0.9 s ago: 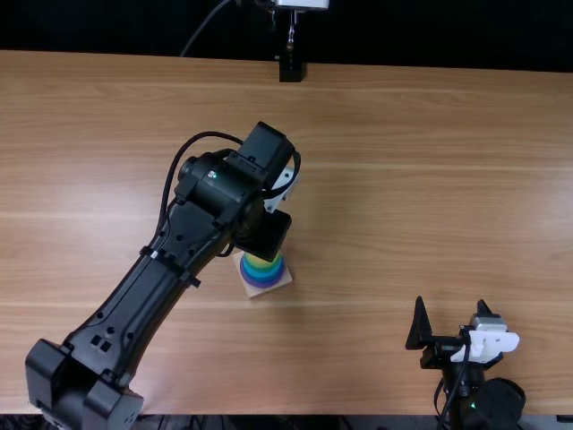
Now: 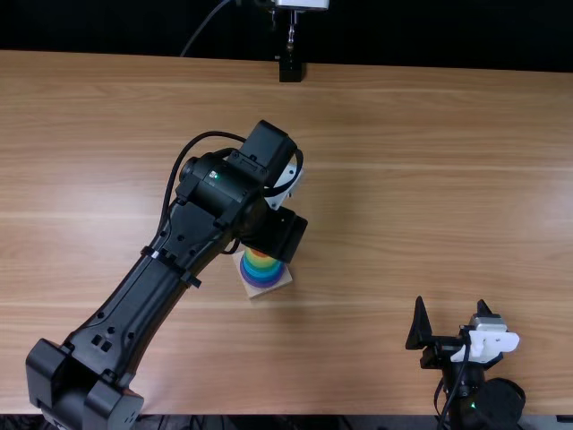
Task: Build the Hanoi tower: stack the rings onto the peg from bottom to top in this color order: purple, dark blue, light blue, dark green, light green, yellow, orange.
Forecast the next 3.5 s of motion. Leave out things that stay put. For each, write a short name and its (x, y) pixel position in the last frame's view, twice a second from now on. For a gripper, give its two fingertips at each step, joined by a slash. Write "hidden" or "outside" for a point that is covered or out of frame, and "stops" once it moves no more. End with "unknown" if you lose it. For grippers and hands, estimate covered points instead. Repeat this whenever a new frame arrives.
robot's left gripper: (248, 226)/(294, 245) (189, 169)/(246, 180) (92, 169)/(157, 168) (74, 249)/(139, 248) (86, 293)/(146, 293) (91, 298)/(149, 299) stops

